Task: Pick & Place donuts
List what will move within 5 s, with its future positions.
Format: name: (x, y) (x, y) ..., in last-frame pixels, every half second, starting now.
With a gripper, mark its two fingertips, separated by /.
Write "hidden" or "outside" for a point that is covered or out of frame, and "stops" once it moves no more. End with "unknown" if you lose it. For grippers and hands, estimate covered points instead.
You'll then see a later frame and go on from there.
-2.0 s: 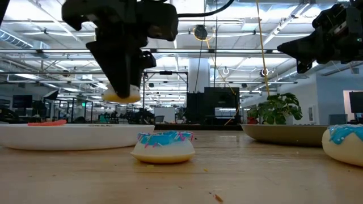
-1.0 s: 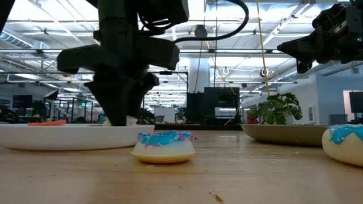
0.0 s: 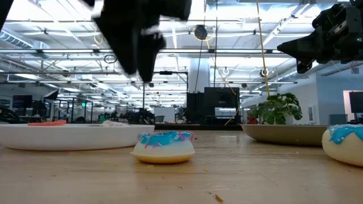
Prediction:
small blue sprinkled donut: (163, 147) (163, 147) (163, 147) (163, 147) (163, 147) (163, 147) (163, 147) (163, 147) (173, 140) (175, 146) (185, 142)
robot's left gripper: (149, 84)/(132, 77) (148, 47)/(147, 46) (149, 46)/(149, 46) (150, 47)/(148, 46) (191, 23)/(191, 23) (193, 60)/(190, 59) (198, 92)/(166, 88) (194, 132)/(144, 142) (193, 148)/(155, 160) (188, 162)/(152, 174) (195, 154)/(172, 163)

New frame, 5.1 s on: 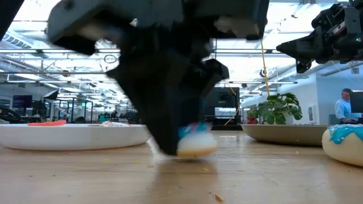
small blue sprinkled donut: (187, 141) (151, 48) (106, 1) (92, 57) (80, 99) (75, 116) (75, 125) (76, 129) stops
robot's left gripper: (195, 146)/(175, 152) (154, 52)/(136, 44) (114, 9)/outside (99, 72)/(83, 67) (83, 114)/(65, 113) (85, 120)/(68, 120) (82, 134)/(63, 137) (90, 133)/(61, 138) (101, 97)/(72, 97) (99, 6)/(99, 5) (101, 17)/(101, 16)

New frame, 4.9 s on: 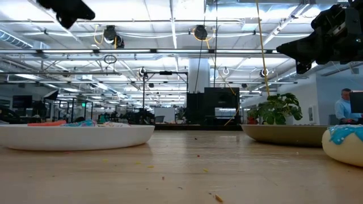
robot's left gripper: (99, 16)/(99, 16) (97, 29)/(97, 29) (94, 60)/(94, 60) (93, 54)/(93, 54) (94, 47)/(93, 46) (94, 51)/(93, 50) (94, 41)/(93, 41) stops
robot's right gripper: (279, 51)/(279, 51) (279, 47)/(279, 47) (279, 47)/(279, 47) (279, 50)/(279, 50) (279, 27)/(279, 27) outside outside outside outside outside outside

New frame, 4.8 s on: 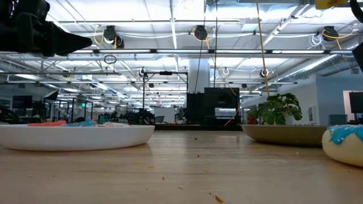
large pink frosted donut: hidden hidden hidden (303, 7) (284, 19) (275, 38) (281, 71) (286, 103) (290, 125) (291, 129) (292, 130)
robot's right gripper: outside outside (344, 1)/(343, 2) (293, 14)/(293, 15) (267, 31)/(267, 32) (268, 33)/(268, 33) (266, 45)/(266, 45) (283, 107)/(283, 107) (287, 124)/(287, 124) (283, 123)/(285, 124) (275, 84)/(275, 88)

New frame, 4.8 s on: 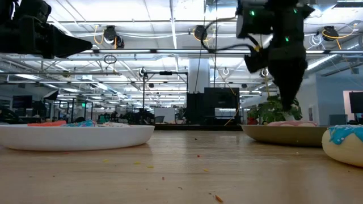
large blue frosted donut: (355, 145) (355, 145) (355, 145) (355, 145) (355, 145) (355, 145) (355, 145) (338, 62) (323, 15) (312, 7) (301, 0)
robot's right gripper: (282, 109)/(283, 110) (287, 52)/(285, 59) outside (361, 67)/(350, 71) (362, 93)/(308, 97) outside/(320, 133) outside/(333, 160) (330, 97)/(325, 97) (311, 2)/(309, 4) (312, 0)/(312, 1) outside/(303, 1)

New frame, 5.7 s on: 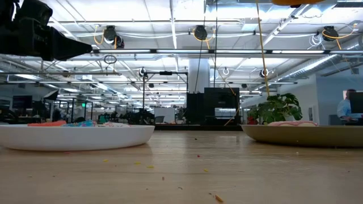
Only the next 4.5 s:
large blue frosted donut: (298, 0) (289, 18) (281, 86) (289, 116) (287, 115) (285, 114) (285, 114) (288, 116) (289, 117) (291, 117)
robot's right gripper: (296, 5)/(295, 6) (291, 9)/(290, 10) (270, 89)/(269, 89) (277, 121)/(277, 122) (277, 129)/(277, 129) (274, 126)/(272, 127) (276, 114)/(274, 116) (279, 117)/(275, 118) (278, 118)/(268, 116) (285, 114)/(271, 115)

